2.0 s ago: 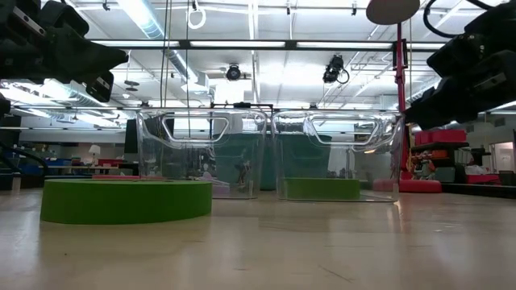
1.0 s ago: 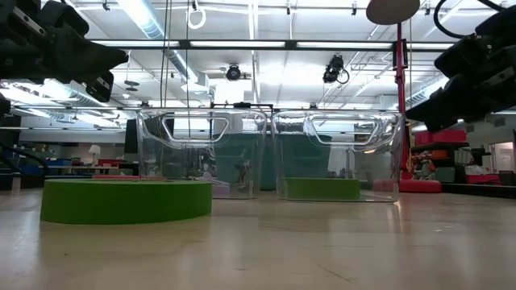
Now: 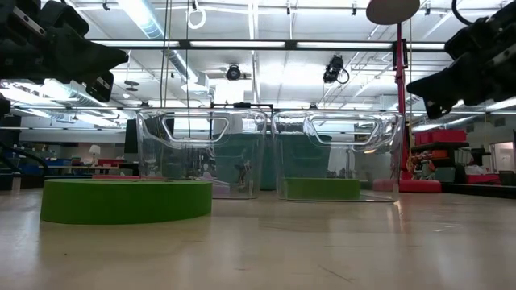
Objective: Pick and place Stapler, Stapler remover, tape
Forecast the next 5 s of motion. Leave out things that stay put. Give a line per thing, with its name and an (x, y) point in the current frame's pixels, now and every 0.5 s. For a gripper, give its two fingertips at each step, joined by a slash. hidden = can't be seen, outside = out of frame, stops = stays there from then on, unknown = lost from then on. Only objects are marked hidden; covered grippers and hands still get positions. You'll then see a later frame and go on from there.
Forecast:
robot's left gripper: (124, 56)/(124, 55) (124, 56)/(124, 55) (124, 56)/(124, 55) (124, 56)/(124, 55) (124, 56)/(124, 55) (124, 56)/(124, 55) (125, 49)/(125, 49) (131, 42)/(131, 42) outside outside outside
robot's right gripper: (410, 86)/(409, 86) (412, 73)/(411, 74) (414, 66)/(414, 67) stops

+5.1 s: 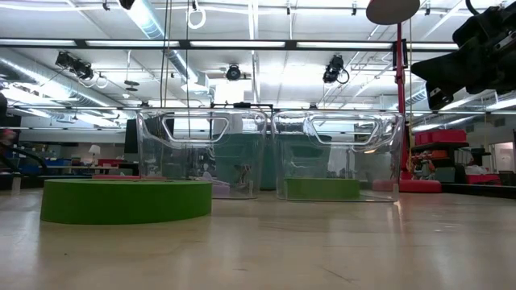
robot's left gripper: outside (174, 47)/(174, 47) (170, 77)/(171, 77) (163, 104)/(168, 103) (154, 124)/(162, 123) (154, 138)/(159, 136) (147, 158)/(153, 158) (150, 171)/(157, 171) (148, 174)/(155, 175) stops

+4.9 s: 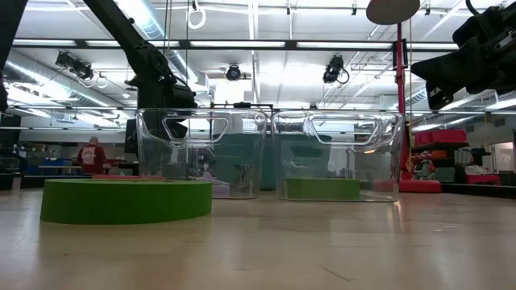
small staple remover: hidden hidden hidden hidden (161, 167) (166, 149) (186, 118) (200, 113) (205, 126) (208, 136) (207, 143)
robot's left gripper: (150, 174)/(153, 174) (151, 174)/(152, 174) (151, 174)/(152, 174) (146, 173)/(146, 173) (150, 160)/(150, 160) (165, 130)/(165, 130) (181, 110)/(181, 110) (205, 91)/(205, 91) (208, 114)/(208, 114) (207, 136)/(207, 136) (207, 138)/(207, 137)

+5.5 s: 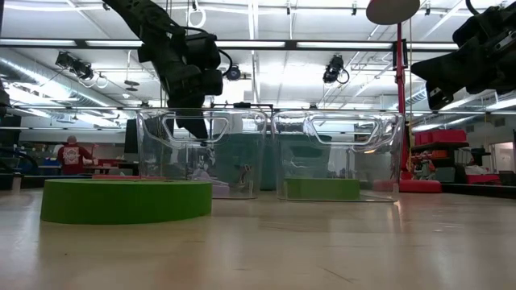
small staple remover: (206, 150) (203, 163) (200, 175) stops
robot's left gripper: (207, 141)/(207, 137) (205, 143)/(206, 137) (201, 113)/(200, 105) (173, 108)/(170, 101) (154, 117)/(153, 117) (146, 129)/(152, 128) (133, 148)/(138, 150) (127, 160)/(134, 163) (130, 169)/(139, 172) (126, 172)/(134, 176) (126, 172)/(132, 176)

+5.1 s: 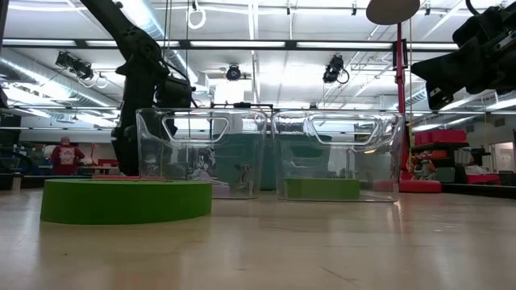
pink tape roll: (129, 184) (129, 184) (129, 184) (130, 183) (132, 177) (129, 166) (140, 139) (168, 107) (218, 69) (249, 42) (275, 34)
robot's left gripper: (124, 174)/(131, 178) (117, 182)/(123, 185) (122, 183)/(125, 185) (124, 183)/(126, 185) (134, 179)/(136, 180) (122, 168)/(123, 169) (123, 147)/(125, 147) (176, 103)/(178, 101) (222, 82)/(223, 79) (262, 56)/(263, 51) (280, 46)/(280, 41)

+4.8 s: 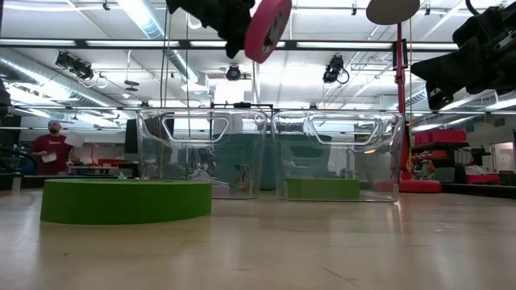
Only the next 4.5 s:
pink tape roll: (268, 27) (286, 44) (301, 72) (313, 115) (326, 157) (328, 167) stops
robot's left gripper: (272, 47)/(272, 42) (290, 53)/(291, 49) (302, 96)/(302, 93) (306, 110)/(306, 106) (305, 113)/(307, 103) (285, 100)/(285, 87) (231, 86)/(233, 73) (203, 87)/(204, 74) (144, 88)/(150, 74) (103, 79)/(98, 59)

